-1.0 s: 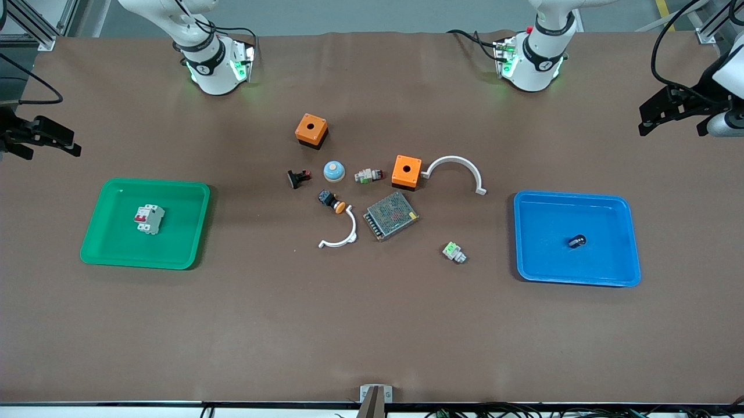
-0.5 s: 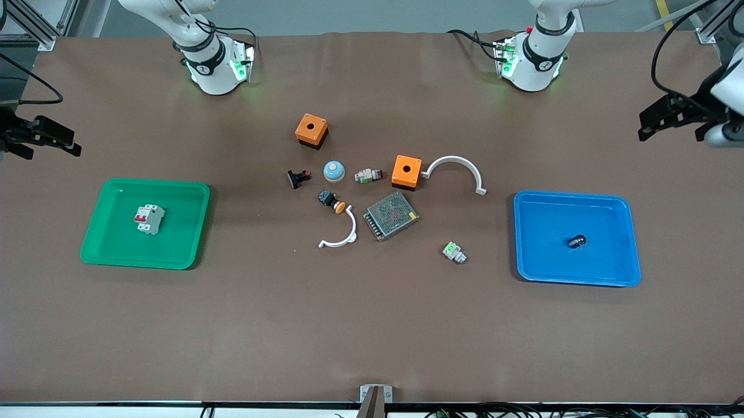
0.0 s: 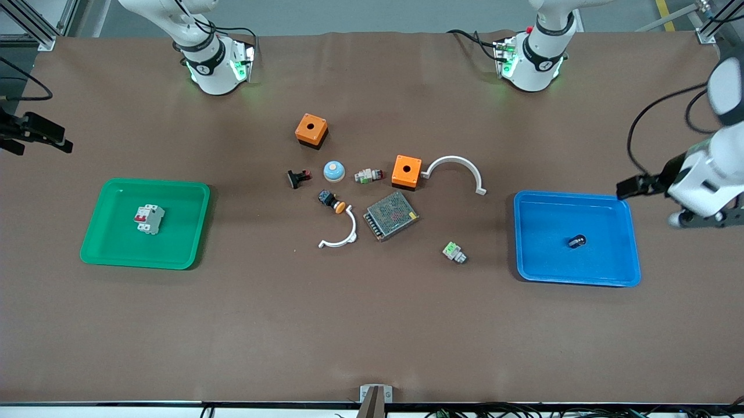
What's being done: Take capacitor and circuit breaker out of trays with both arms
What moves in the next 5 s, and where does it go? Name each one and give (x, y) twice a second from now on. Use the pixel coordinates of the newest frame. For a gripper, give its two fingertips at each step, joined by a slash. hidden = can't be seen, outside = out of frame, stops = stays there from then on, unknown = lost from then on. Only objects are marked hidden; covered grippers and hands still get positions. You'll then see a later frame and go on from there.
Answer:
white and red circuit breaker: (149, 218) (149, 218) (149, 218) (149, 218) (149, 218) (152, 219) (225, 222) (298, 225) (306, 228) stops
small black capacitor: (577, 242) (577, 242) (577, 242) (577, 242) (577, 242) (564, 238) (508, 225) (452, 212) (443, 209) stops
robot's left gripper: (619, 197)/(662, 194) (583, 227)/(616, 220) (575, 239)/(600, 233) (570, 241)/(587, 237) (572, 245)/(582, 243) (558, 242)/(568, 238) (498, 219)/(508, 213) (449, 213)/(457, 206) (441, 212)/(451, 203) (448, 232)/(471, 213) (494, 253)/(526, 235)
robot's right gripper: (26, 152)/(70, 150) (57, 211)/(96, 212) (95, 221)/(125, 225) (125, 221)/(153, 224) (143, 221)/(160, 223) (151, 221)/(164, 222) (227, 223)/(240, 224) (290, 226)/(303, 228) (297, 229)/(310, 231) (301, 226)/(318, 229) (270, 237)/(302, 241)

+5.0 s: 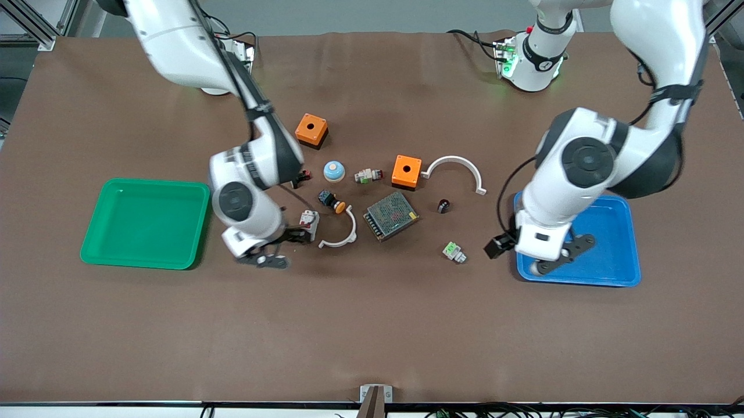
robot's left gripper: (494, 253)/(526, 235) (554, 252)/(594, 239) (610, 220)/(655, 211) (618, 207)/(664, 197) (623, 205)/(669, 195) (633, 187)/(684, 178) (648, 157)/(702, 151) (651, 141)/(705, 136) (629, 133)/(682, 131) (632, 133)/(685, 131) (632, 127)/(684, 125)
robot's right gripper: (270, 237)/(302, 241) (136, 241)/(172, 242) (58, 223)/(99, 224) (53, 222)/(95, 222) (53, 218)/(94, 218) (41, 209)/(84, 206) (42, 182)/(86, 178) (35, 165)/(80, 161) (31, 160)/(76, 157) (24, 159)/(70, 156) (24, 159)/(70, 156)

